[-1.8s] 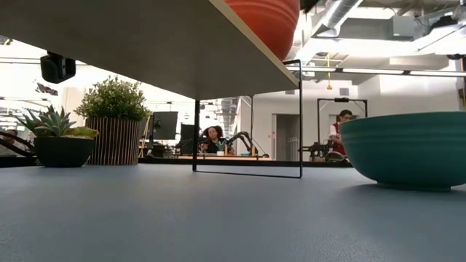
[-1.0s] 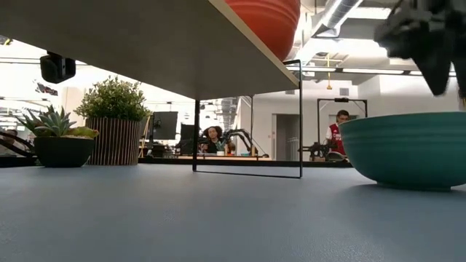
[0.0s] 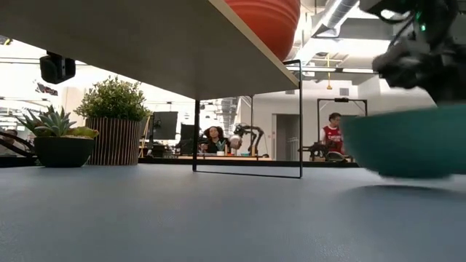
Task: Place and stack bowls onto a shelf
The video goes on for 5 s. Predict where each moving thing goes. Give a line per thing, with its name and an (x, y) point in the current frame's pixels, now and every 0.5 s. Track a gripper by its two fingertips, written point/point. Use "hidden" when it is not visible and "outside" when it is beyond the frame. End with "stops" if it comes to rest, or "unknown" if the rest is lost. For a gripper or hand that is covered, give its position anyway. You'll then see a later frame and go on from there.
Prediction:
robot's right gripper: (458, 127)/(460, 127) (403, 52)/(404, 52) (340, 11)/(341, 12) outside outside (287, 2)/(290, 5) outside/(284, 0) outside outside outside/(288, 2) outside

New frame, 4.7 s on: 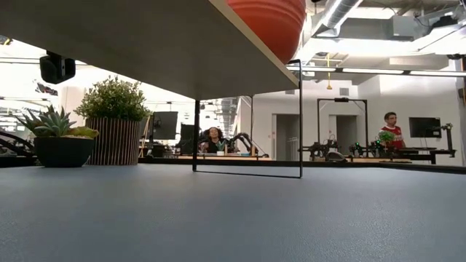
robot's left gripper: (117, 35)/(118, 20) (117, 35)/(118, 19) (116, 36)/(117, 21) (115, 40)/(117, 25) (115, 40)/(117, 25) outside outside outside (93, 1)/outside (89, 21)/(75, 2) (87, 36)/(73, 18)
robot's right gripper: outside/(288, 2) outside outside outside outside outside outside outside (371, 13)/(368, 18) (373, 35)/(370, 39) (374, 64)/(371, 68)

